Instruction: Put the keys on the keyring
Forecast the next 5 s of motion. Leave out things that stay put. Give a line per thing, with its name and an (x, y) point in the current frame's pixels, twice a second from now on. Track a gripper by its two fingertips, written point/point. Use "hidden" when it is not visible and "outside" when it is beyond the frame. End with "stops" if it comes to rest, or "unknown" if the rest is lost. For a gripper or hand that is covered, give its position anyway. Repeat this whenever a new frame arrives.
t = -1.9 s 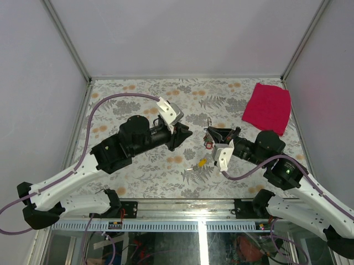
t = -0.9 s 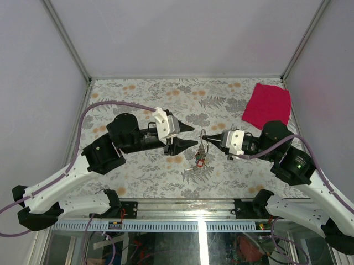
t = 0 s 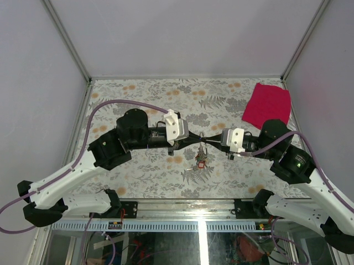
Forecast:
large keyring with tagged keys: (202, 151) (202, 148) (203, 144) (204, 141) stops
robot's left gripper: (202, 139)/(202, 140) (203, 135)/(203, 136) (204, 126)/(204, 126) (204, 123)/(204, 123) stops
robot's right gripper: (201, 139)/(201, 139) (201, 141)/(203, 130) (202, 132)/(205, 123) (202, 127)/(205, 121) (202, 125)/(203, 122) stops

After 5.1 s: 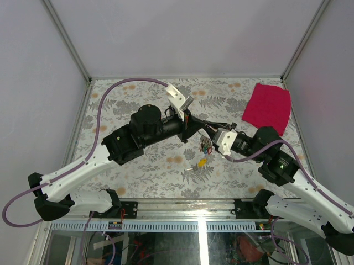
robot's left gripper: (205, 123)/(205, 123) (204, 122)/(205, 123) (204, 123)/(205, 123) (202, 121)/(203, 123) (198, 116)/(202, 120) (202, 121)/(206, 125) (205, 124)/(206, 125) stops

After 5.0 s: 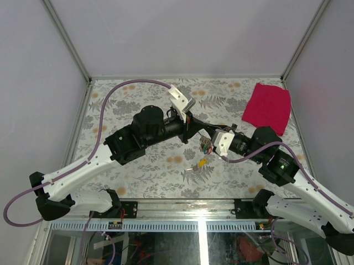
large keyring with tagged keys: (206, 140) (206, 140) (211, 132) (216, 137) (222, 142) (228, 147) stops
robot's left gripper: (204, 124)/(205, 124) (201, 122)/(203, 124) (187, 114)/(190, 117) (190, 120)/(194, 124) (194, 149)/(198, 153) (198, 163)/(202, 168) (196, 166)/(199, 170) (197, 165)/(200, 169) (199, 166)/(199, 167) (201, 163)/(201, 163) (199, 162)/(202, 167)
robot's right gripper: (204, 125)/(204, 124) (204, 125)/(204, 124) (210, 116)/(211, 115) (214, 119)/(215, 118) (230, 131)/(230, 130) (229, 132)/(230, 131) (228, 133)/(229, 132) stops

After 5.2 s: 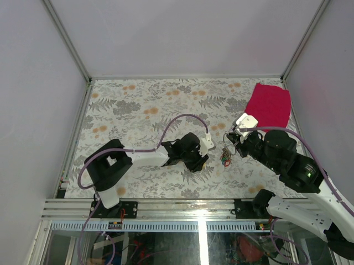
key with yellow tag: (200, 167) (200, 168) (201, 169) (198, 163) (193, 161) (188, 171) stops
robot's left gripper: (198, 163)/(201, 168) (200, 166)/(201, 169) (201, 168)/(201, 168) (202, 163)/(202, 163) (199, 156)/(199, 156) (195, 166)/(195, 167) (195, 163)/(197, 166) (193, 161)/(196, 165) (192, 164)/(194, 167) stops

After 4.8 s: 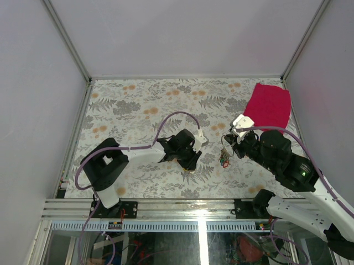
large keyring with tagged keys: (226, 151) (226, 151) (222, 151) (216, 151) (210, 151) (206, 151) (206, 151) (206, 151) (206, 152) (207, 153) (207, 155)
key with yellow tag: (188, 169) (189, 167) (191, 159) (192, 148) (194, 137) (198, 140) stops
robot's left gripper: (192, 165)/(195, 167) (194, 166)/(194, 166) (195, 151)/(195, 152) (192, 130)/(192, 131) (194, 134)/(194, 134) (199, 138)/(199, 138) (199, 137)/(199, 137) stops
robot's right gripper: (225, 136)/(225, 136) (225, 136)/(225, 136) (223, 137)/(223, 136) (213, 136)/(213, 135) (207, 135)/(207, 134) (202, 135)/(203, 134) (202, 136)/(202, 135) (201, 137)/(202, 136) (201, 137)/(202, 137) (202, 139)/(203, 139) (202, 142)/(202, 141)

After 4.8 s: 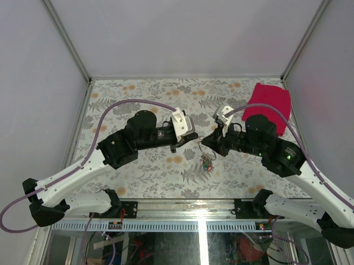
large keyring with tagged keys: (207, 155) (206, 156) (206, 158) (207, 156) (205, 152) (206, 152) (204, 150) (203, 147) (202, 146) (202, 145) (207, 146)
key with yellow tag: (199, 140) (199, 143) (199, 145) (203, 143) hidden hidden hidden hidden (199, 146) (199, 146) (205, 149)
robot's left gripper: (198, 135)/(198, 135) (198, 134)/(198, 136) (198, 132)/(199, 135) (191, 121)/(198, 132) (200, 126)/(207, 133) (207, 132)/(209, 135) (210, 134)/(210, 134) (208, 130)/(208, 130) (204, 127)/(204, 127) (199, 125)/(199, 125) (189, 117)/(196, 120)
robot's right gripper: (202, 141)/(202, 141) (200, 145)/(200, 144) (199, 148)/(200, 147) (204, 144)/(204, 143) (204, 138)/(205, 137) (204, 138)/(205, 137) (206, 137)/(206, 136) (209, 141)/(214, 133) (204, 144)/(208, 137) (205, 141)/(205, 141) (210, 142)/(210, 142)

